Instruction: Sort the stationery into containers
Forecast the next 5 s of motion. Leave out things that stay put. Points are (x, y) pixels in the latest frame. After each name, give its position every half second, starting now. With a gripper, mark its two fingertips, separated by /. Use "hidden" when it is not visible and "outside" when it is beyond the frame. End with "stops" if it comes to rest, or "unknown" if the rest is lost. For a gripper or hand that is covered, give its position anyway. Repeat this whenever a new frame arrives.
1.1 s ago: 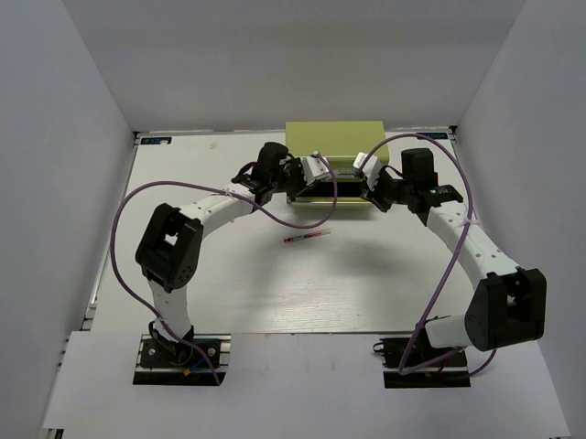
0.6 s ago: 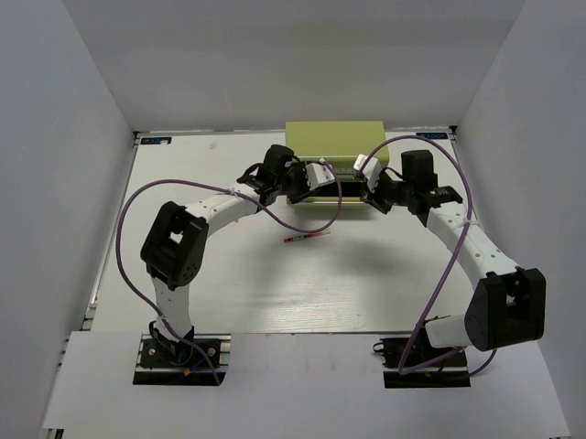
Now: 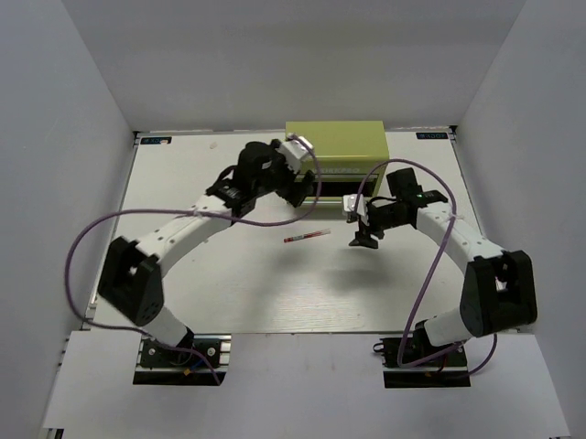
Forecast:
red pen: (307, 236) (307, 236) (307, 237) (308, 231) (313, 211) (321, 189) hidden hidden hidden hidden hidden
robot's left gripper: (291, 168)/(311, 189) (239, 247)/(267, 246) (217, 256)/(244, 246) (218, 257)/(244, 247) (222, 255)/(248, 245) (224, 253)/(250, 243) stops
robot's right gripper: (348, 244)/(347, 223) (321, 243)/(316, 227) (315, 244)/(312, 234) (315, 243)/(314, 236) (325, 248)/(325, 247) (329, 188)/(330, 187) (332, 186)/(332, 185) (331, 189)/(332, 187) (326, 210)/(326, 210) (328, 208)/(328, 208) (332, 193)/(332, 193)

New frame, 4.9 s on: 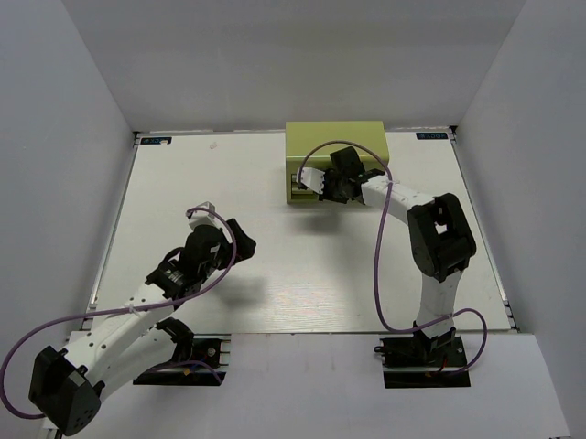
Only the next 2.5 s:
robot's left gripper: (228, 251)/(253, 242) (228, 251)/(254, 242) (234, 245)/(259, 237) (241, 236)/(267, 230) (244, 232)/(269, 228) (245, 230)/(270, 226)
robot's right gripper: (331, 193)/(331, 193) (328, 202)/(329, 198) (318, 207)/(330, 184) (333, 197)/(355, 179) stops

